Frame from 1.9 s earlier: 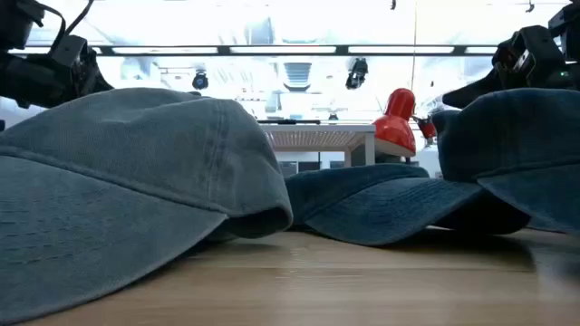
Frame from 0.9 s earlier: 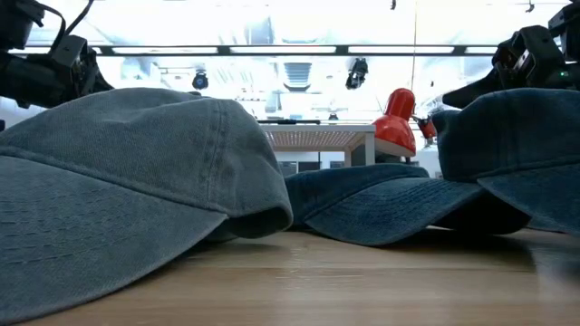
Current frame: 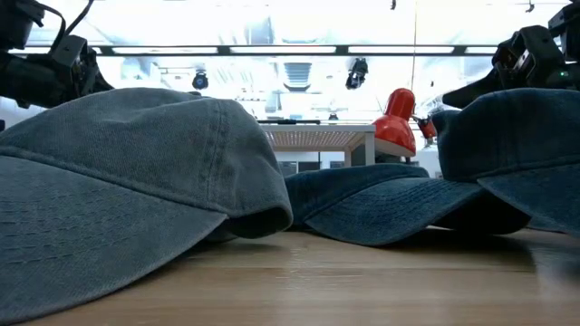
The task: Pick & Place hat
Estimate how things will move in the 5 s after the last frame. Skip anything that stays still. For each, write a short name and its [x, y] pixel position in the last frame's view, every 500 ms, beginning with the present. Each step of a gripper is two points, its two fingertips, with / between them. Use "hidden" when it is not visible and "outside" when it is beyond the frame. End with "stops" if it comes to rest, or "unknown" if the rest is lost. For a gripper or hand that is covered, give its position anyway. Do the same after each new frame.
robot's right gripper: [443, 99]/[443, 99] [442, 74]/[442, 74] [458, 96]/[458, 96] [542, 117]/[542, 117] [552, 141]/[552, 141] [541, 149]/[545, 151] [529, 161]/[550, 164] [526, 171]/[567, 173] [503, 228]/[554, 232] [507, 210]/[517, 211] [484, 146]/[485, 146]

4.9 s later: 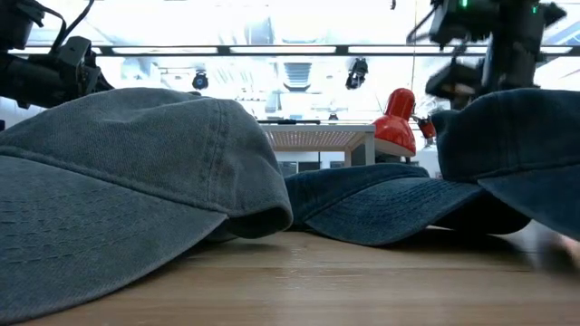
dark blue baseball cap: hidden [468, 63] [357, 38] [349, 62] [340, 85] [332, 109] [331, 109] [330, 110] [330, 110] [327, 112] [324, 112]
robot's right gripper: [484, 163]/[486, 163] [422, 52]/[423, 52] [339, 27]/[339, 28] [316, 77]/[317, 77] [320, 89]/[321, 90] [316, 104]/[317, 104] [316, 104]/[318, 105] [313, 104]/[320, 106] [312, 103]/[321, 106] [312, 100]/[324, 104] [307, 91]/[318, 96]

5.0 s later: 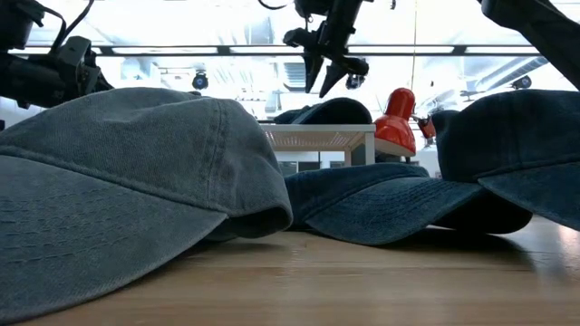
robot's right gripper: [307, 91]/[318, 96] [274, 90]/[282, 95] [271, 110]/[278, 115] [280, 118]/[286, 120] [285, 120]/[290, 122] [292, 123]/[297, 125] [293, 120]/[297, 122] [296, 100]/[302, 102] [333, 41]/[337, 43] outside outside

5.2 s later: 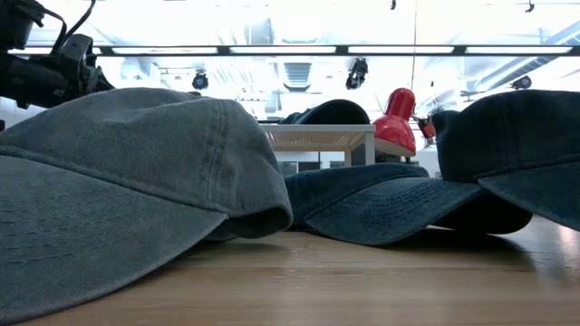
dark blue baseball cap: [529, 158] [529, 158] [530, 164] [531, 175] [532, 167] [511, 63] [419, 7] [350, 23] [326, 53] [313, 66] [319, 82]
robot's right gripper: outside outside outside outside outside outside outside [346, 1]/[347, 1] [332, 44]/[332, 44] [323, 57]/[323, 57] [323, 84]/[323, 84]

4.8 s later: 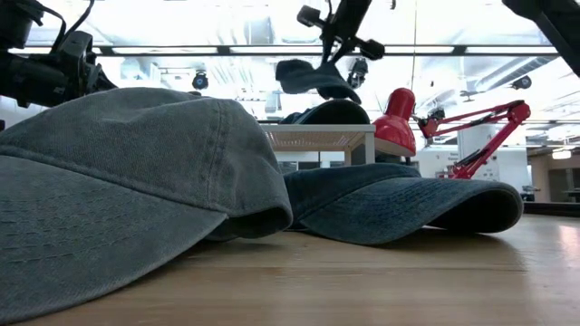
dark blue baseball cap: [317, 80] [321, 85] [325, 91] [328, 97] [327, 103] [324, 103] stops
robot's right gripper: [322, 73]/[322, 73] [325, 86]/[325, 86] [330, 88]/[330, 88] [329, 87]/[329, 88] [323, 90]/[330, 93] [317, 86]/[327, 91] [322, 57]/[328, 61] [338, 24]/[343, 28] [373, 18]/[380, 24] [407, 65]/[427, 73] [379, 121]/[413, 131]

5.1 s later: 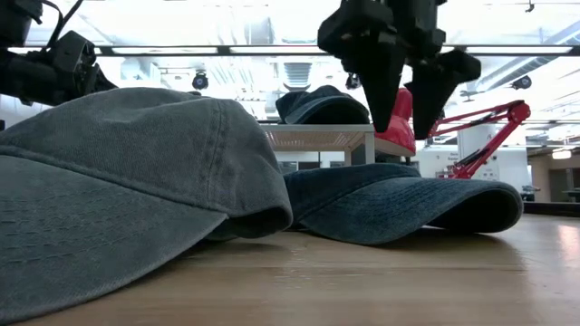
blue denim baseball cap: [400, 203] [400, 203] [411, 203] [423, 204] [423, 159] [387, 64] [353, 12] [337, 12] [333, 34] [329, 56] [326, 76]
robot's right gripper: [383, 131]/[419, 140] [372, 164]/[411, 174] [380, 204]/[418, 210] [412, 223]/[427, 225] [419, 183]/[419, 183] [392, 50]/[392, 50] outside outside [332, 33]/[333, 33] [335, 54]/[335, 54] [338, 67]/[339, 67]

